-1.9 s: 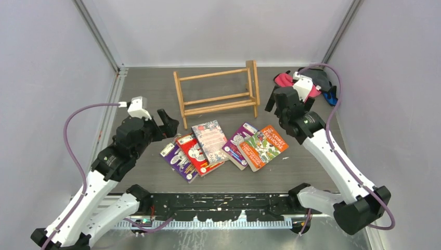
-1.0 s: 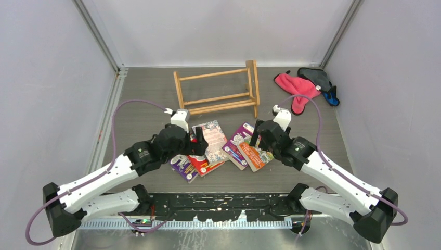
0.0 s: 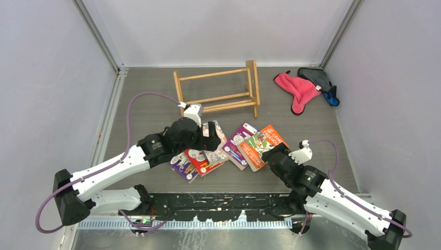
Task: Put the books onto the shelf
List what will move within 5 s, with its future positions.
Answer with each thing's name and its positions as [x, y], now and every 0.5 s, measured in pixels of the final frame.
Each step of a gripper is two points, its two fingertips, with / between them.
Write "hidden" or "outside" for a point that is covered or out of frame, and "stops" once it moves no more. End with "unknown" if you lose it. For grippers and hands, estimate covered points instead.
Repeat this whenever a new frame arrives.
orange book: [263, 148] [263, 148] [263, 148] [263, 148] [263, 148] [264, 147] [266, 147] [264, 143] [255, 140] [243, 139] [238, 139]
robot's left gripper: [200, 137]/[220, 140] [205, 136]/[225, 140] [206, 136]/[226, 140] [206, 136]/[225, 140] [205, 134]/[226, 139] [201, 131]/[222, 136] [200, 132]/[220, 136] [209, 133]/[229, 136] [217, 135]/[236, 135] [222, 141]/[239, 139] [223, 142]/[233, 138]
robot's right gripper: [264, 154]/[277, 167] [263, 157]/[274, 172] [258, 152]/[264, 167] [259, 154]/[267, 170] [256, 150]/[263, 167] [259, 154]/[262, 163] [263, 155]/[265, 160] [261, 150]/[265, 154] [254, 149]/[258, 152] [245, 148]/[248, 150] [241, 148]/[244, 150]

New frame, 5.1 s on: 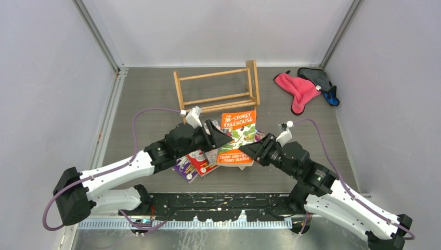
orange book: [237, 139] [234, 137] [221, 127] [214, 109] [208, 90] [201, 85] [194, 85] [189, 87] [187, 88] stops
robot's left gripper: [223, 140]/[231, 138] [222, 137]/[224, 136] [208, 131]/[211, 130] [204, 108]/[208, 108] [203, 91]/[208, 91] [192, 85]/[197, 85] [187, 85]/[191, 84] [187, 89]/[191, 88] [185, 89]/[189, 88] [183, 88]/[187, 87] [181, 90]/[189, 89]
robot's right gripper: [240, 147]/[243, 150] [236, 147]/[239, 150] [233, 143]/[240, 148] [239, 140]/[249, 144] [241, 140]/[252, 143] [242, 139]/[254, 141] [241, 139]/[253, 141] [241, 138]/[254, 140] [240, 136]/[252, 139] [238, 136]/[249, 140] [236, 135]/[248, 139]

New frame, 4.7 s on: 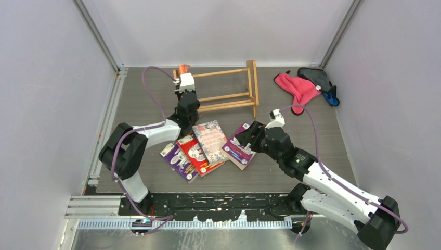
magenta-purple book: [241, 146] [241, 146] [241, 146] [241, 146] [243, 145] [245, 145] [245, 145] [245, 145] [247, 146] [251, 147] [247, 138]
robot's left gripper: [183, 88]/[187, 87] [180, 90]/[188, 88] [185, 89]/[196, 87] [199, 91]/[211, 91] [215, 118]/[226, 119] [220, 132]/[230, 132] [224, 136]/[233, 134] [228, 138]/[236, 135] [233, 142]/[241, 140] [240, 143]/[242, 142] [239, 144]/[242, 144]
robot's right gripper: [237, 135]/[248, 139] [236, 135]/[248, 139] [239, 136]/[251, 140] [245, 143]/[257, 149] [250, 154]/[261, 163] [246, 154]/[257, 164] [249, 150]/[258, 161] [248, 146]/[256, 157] [248, 146]/[256, 157] [251, 149]/[260, 159] [254, 153]/[264, 162]

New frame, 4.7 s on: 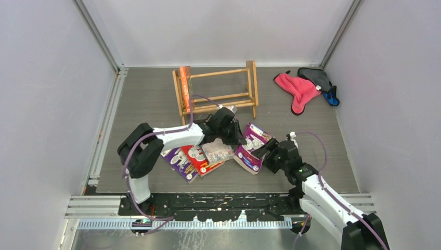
magenta-purple book: [253, 148] [242, 130] [230, 113] [221, 93] [213, 88] [206, 84] [202, 85] [199, 86] [195, 87] stops
robot's left gripper: [242, 144]/[245, 143] [233, 142]/[237, 142] [223, 122]/[227, 123] [219, 105]/[224, 105] [200, 87]/[204, 87] [200, 88]/[204, 89] [196, 89]/[200, 89] [194, 87]/[198, 87] [191, 89]/[195, 89] [191, 90]/[194, 89] [186, 91]/[194, 89]

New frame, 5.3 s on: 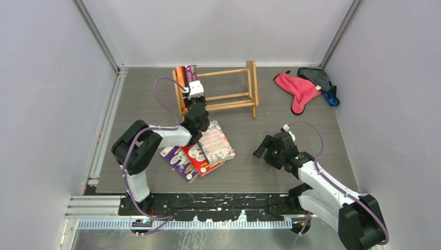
robot's left gripper: [187, 91]/[195, 89] [187, 88]/[195, 86] [183, 85]/[192, 83] [176, 89]/[185, 85] [165, 109]/[171, 107] [170, 125]/[176, 123] [168, 130]/[174, 128] [169, 133]/[176, 131] [177, 142]/[187, 140] [186, 151]/[197, 147] [195, 152]/[205, 147]
robot's right gripper: [254, 154]/[267, 161] [256, 155]/[269, 163] [256, 156]/[269, 163] [253, 142]/[267, 148] [227, 98]/[228, 99] [201, 84]/[201, 84] [192, 89]/[192, 89] [196, 98]/[197, 98] [207, 78]/[212, 79] [225, 111]/[234, 112] [235, 145]/[245, 149]

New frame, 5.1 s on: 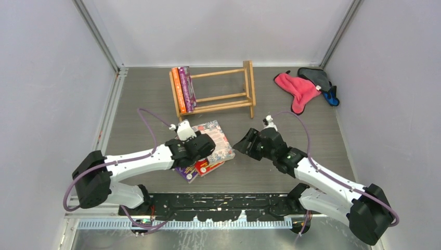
pale floral book: [214, 142] [213, 142] [213, 142] [213, 142] [213, 142] [211, 141] [210, 140] [213, 142] [218, 143] [222, 145] [223, 147]
robot's left gripper: [196, 153]/[206, 148] [197, 153]/[207, 148] [197, 155]/[206, 150] [196, 156]/[206, 151] [196, 156]/[206, 151] [195, 157]/[204, 152] [194, 158]/[203, 152] [192, 158]/[202, 152] [198, 154]/[207, 146] [203, 155]/[210, 146] [208, 153]/[215, 144]
robot's right gripper: [234, 146]/[243, 151] [230, 152]/[238, 158] [225, 155]/[233, 162] [222, 154]/[229, 162] [218, 153]/[225, 162] [221, 147]/[226, 157] [222, 149]/[224, 154] [226, 150]/[228, 153] [233, 150]/[234, 154] stops

